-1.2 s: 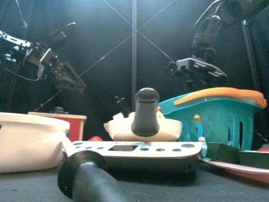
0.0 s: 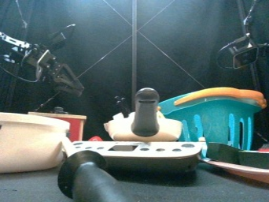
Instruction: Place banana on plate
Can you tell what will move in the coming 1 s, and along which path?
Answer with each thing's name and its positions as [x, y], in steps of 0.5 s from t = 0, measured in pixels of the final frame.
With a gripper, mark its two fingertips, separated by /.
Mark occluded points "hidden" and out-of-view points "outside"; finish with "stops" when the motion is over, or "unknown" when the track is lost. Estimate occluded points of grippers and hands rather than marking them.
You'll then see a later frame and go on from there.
left gripper: [80, 95]/[84, 88] [80, 88]/[84, 81] [80, 76]/[84, 69]

